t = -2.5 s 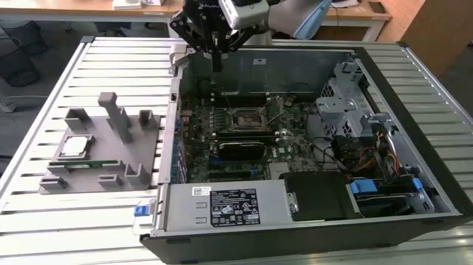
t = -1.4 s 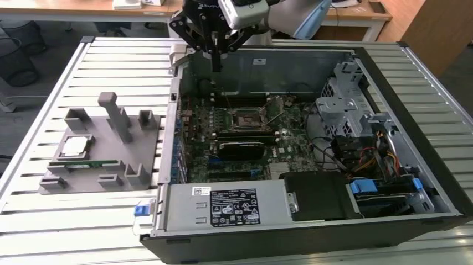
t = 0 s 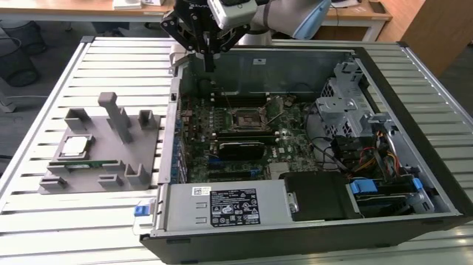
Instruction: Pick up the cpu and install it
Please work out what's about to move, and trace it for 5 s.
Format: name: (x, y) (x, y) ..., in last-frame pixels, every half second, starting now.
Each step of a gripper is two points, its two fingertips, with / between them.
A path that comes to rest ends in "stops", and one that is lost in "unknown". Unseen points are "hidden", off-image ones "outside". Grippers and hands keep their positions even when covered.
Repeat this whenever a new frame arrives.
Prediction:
gripper: (211, 73)/(210, 73) (208, 74)/(208, 74) (206, 74)/(206, 74) (203, 74)/(203, 74) (199, 74)/(198, 74) (196, 74)/(195, 74) (193, 74)/(192, 74) (190, 74)/(189, 74) (187, 74)/(186, 74) (183, 74)/(183, 74) (180, 75)/(179, 75)

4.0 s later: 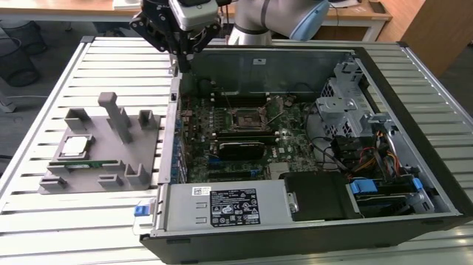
gripper: (187, 74)/(186, 74) (183, 74)/(183, 74) (180, 75)/(179, 75) (176, 75)/(175, 75) (172, 75)/(172, 75) (169, 75)/(169, 75) (165, 75)/(165, 75) (162, 75)/(161, 75) (158, 75)/(158, 75) (154, 76)/(154, 76) (150, 76)/(150, 76)

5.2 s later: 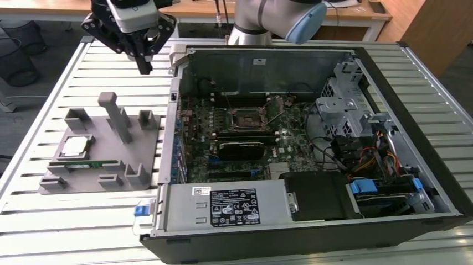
gripper: (149, 76)/(149, 76) (145, 76)/(145, 76) (141, 76)/(141, 76) (137, 76)/(137, 76) (133, 76)/(133, 76) (130, 76)/(129, 76) (126, 77)/(126, 77) (122, 77)/(122, 77) (118, 77)/(117, 77) (113, 77)/(113, 77) (109, 77)/(109, 77)

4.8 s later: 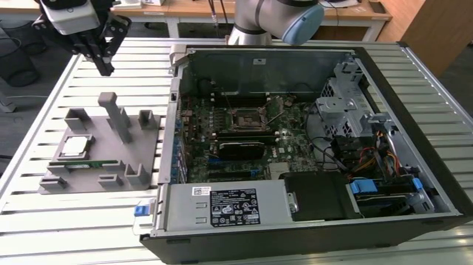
gripper: (111, 77)/(111, 77) (107, 77)/(106, 77) (102, 78)/(102, 78) (98, 78)/(98, 78) (94, 78)/(94, 78) (90, 78)/(89, 78) (85, 78)/(85, 78) (81, 79)/(80, 79) (76, 79)/(75, 79) (71, 79)/(70, 79) (65, 79)/(65, 79)

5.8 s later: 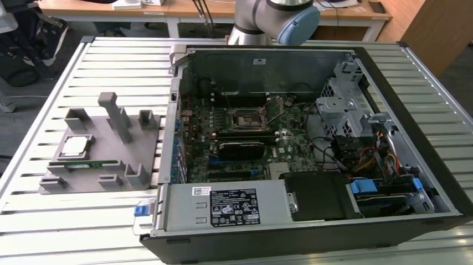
gripper: (57, 80)/(57, 80) (55, 80)/(55, 80) (48, 80)/(48, 80) (40, 80)/(40, 80) (33, 81)/(32, 81) (29, 82)/(29, 82) (28, 84)/(28, 84) (28, 85)/(28, 85) (28, 86)/(28, 86) stops

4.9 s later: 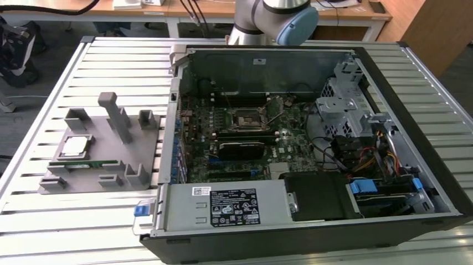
gripper: (29, 89)/(29, 89) (32, 92)/(31, 92) (35, 95)/(34, 95) (37, 100)/(36, 100) (42, 104)/(31, 105) (49, 107)/(27, 108) (57, 109)/(23, 111) (60, 111)/(27, 114) (62, 114)/(30, 116) (65, 118)/(33, 120) (67, 120)/(36, 122)

